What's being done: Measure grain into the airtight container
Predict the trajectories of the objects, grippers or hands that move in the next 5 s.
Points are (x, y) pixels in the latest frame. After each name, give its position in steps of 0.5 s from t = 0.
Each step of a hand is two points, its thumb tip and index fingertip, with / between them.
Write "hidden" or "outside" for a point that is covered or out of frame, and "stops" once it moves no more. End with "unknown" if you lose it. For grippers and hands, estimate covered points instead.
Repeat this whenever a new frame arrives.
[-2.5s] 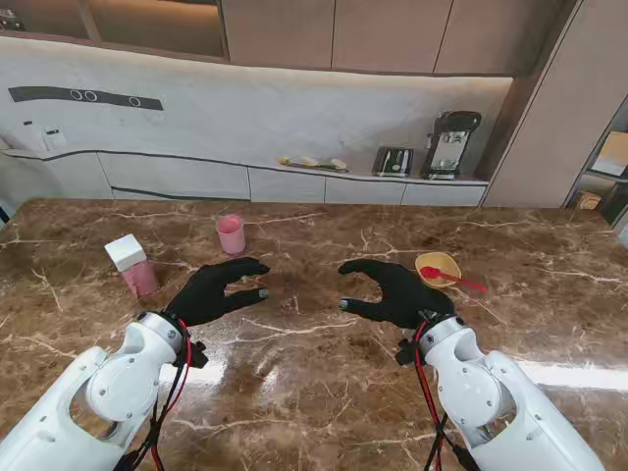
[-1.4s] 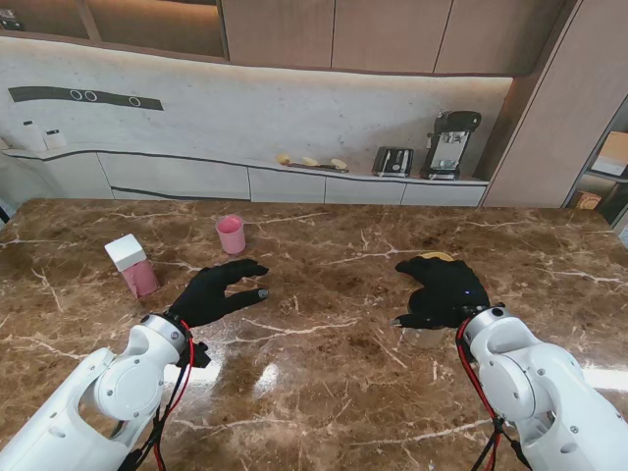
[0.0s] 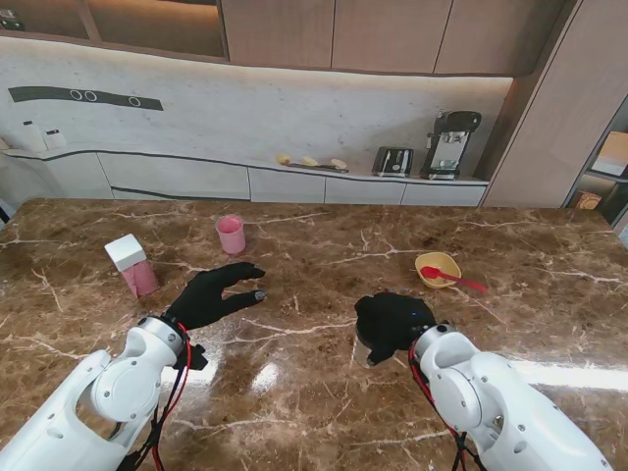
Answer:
clear jar of grain: (377, 341) (325, 360) (312, 364) stops
black round lid: (379, 330) (325, 349) (312, 355) stops
left hand: (264, 295)/(264, 274) (260, 304)/(262, 280) (261, 335)/(266, 296) (270, 376)/(281, 317) (288, 381)/(299, 320) (297, 385)/(308, 322) (300, 388)/(312, 324) (303, 392)/(316, 325) stops
right hand: (370, 362)/(356, 309) (319, 382)/(299, 327) (303, 389)/(283, 331) (299, 391)/(282, 329) (305, 386)/(289, 329) (313, 386)/(291, 332) (321, 389)/(289, 336) (329, 392)/(287, 341) (304, 389)/(286, 320) (308, 381)/(293, 324) (311, 377)/(297, 326)

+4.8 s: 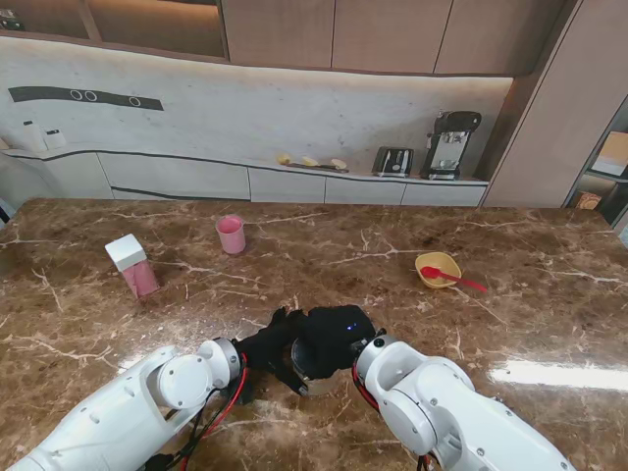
left hand: (305, 392)/(320, 326) (310, 391)/(324, 327) (312, 392)/(327, 327) (313, 393)/(329, 327) (314, 395)/(330, 327) stops
right hand: (311, 376)/(297, 327) (309, 381)/(295, 324) (321, 385)/(294, 333) (320, 391)/(290, 335) (314, 393)/(289, 331) (319, 390)/(296, 329) (311, 393)/(301, 323) (317, 387)/(305, 327) (320, 385)/(305, 326) (320, 389)/(297, 324) (324, 390)/(292, 328)

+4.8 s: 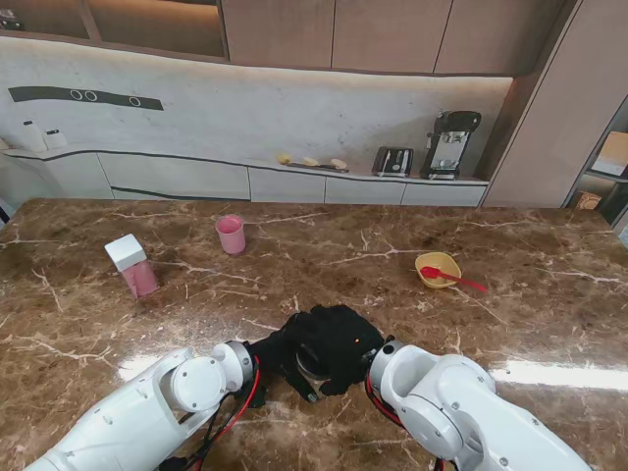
right hand: (323, 391)/(292, 327) (326, 390)/(292, 329) (332, 388)/(296, 334) (323, 383)/(306, 325) (324, 387)/(295, 326) (332, 395)/(292, 348) (323, 386)/(301, 331) stops

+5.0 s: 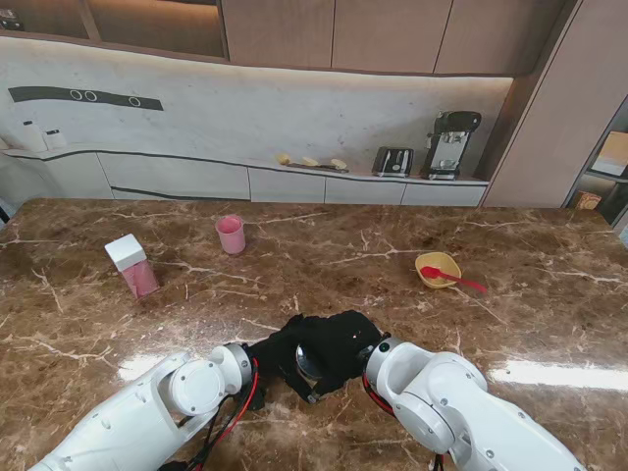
black round lid: (320, 356) (338, 341) (357, 326) (396, 344) (402, 349) stops
left hand: (314, 401)/(331, 329) (314, 401)/(331, 329) (314, 401)/(331, 329) (314, 401)/(332, 330) (313, 401)/(331, 330) (314, 397)/(331, 330) (313, 394)/(333, 330) (311, 394)/(336, 329) (301, 392)/(326, 326) (281, 379)/(304, 317) (265, 364)/(284, 309)
right hand: (314, 393)/(298, 328) (334, 376)/(316, 315) (355, 357)/(334, 302) (389, 371)/(378, 318) (391, 374)/(389, 320) (384, 370)/(387, 312) (378, 366)/(385, 305) (374, 361)/(381, 300) (373, 359)/(380, 296) (374, 352)/(380, 291) (380, 339)/(385, 283)

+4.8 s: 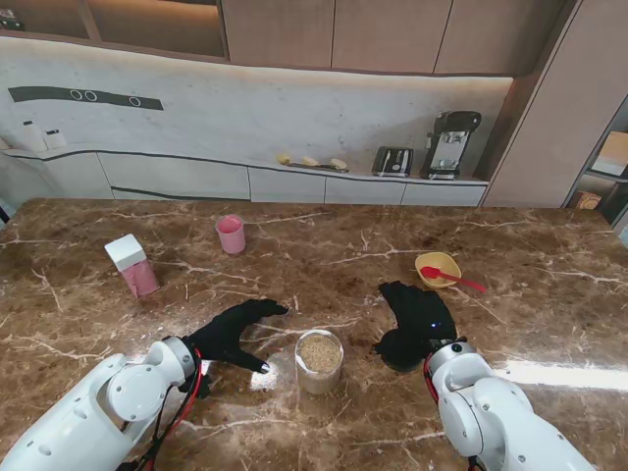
left hand: (267, 369)/(287, 310) (261, 354)/(277, 306) (258, 345)/(270, 304) (257, 342)/(268, 302) stops
right hand: (376, 347)/(380, 287) (387, 325)/(395, 276) (402, 306)/(411, 263) (424, 289)/(430, 250) (438, 280)/(444, 245) (440, 281)/(446, 247) (439, 282)/(445, 249) (439, 284)/(444, 251) stops

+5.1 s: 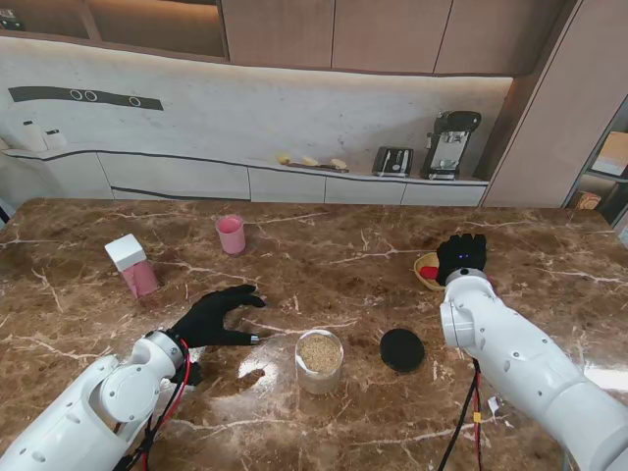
red plastic spoon: (449, 278) (449, 277) (449, 276) (450, 270) (450, 257) (446, 249) (443, 252) (439, 254) (436, 257) stops
left hand: (257, 339)/(265, 305) (257, 339)/(264, 305) (257, 339)/(264, 305) (257, 339)/(263, 305) (255, 337)/(262, 304) (254, 335)/(261, 300) (250, 310)/(251, 270) (245, 285)/(241, 239) (240, 260)/(231, 208) (232, 256)/(213, 206) (226, 256)/(202, 207)
right hand: (439, 282)/(440, 252) (438, 282)/(439, 252) (438, 282)/(439, 252) (439, 279)/(439, 251) (442, 268)/(439, 239) (440, 262)/(436, 235) (437, 265)/(432, 237) (434, 268)/(429, 239) (431, 271)/(426, 241) stops

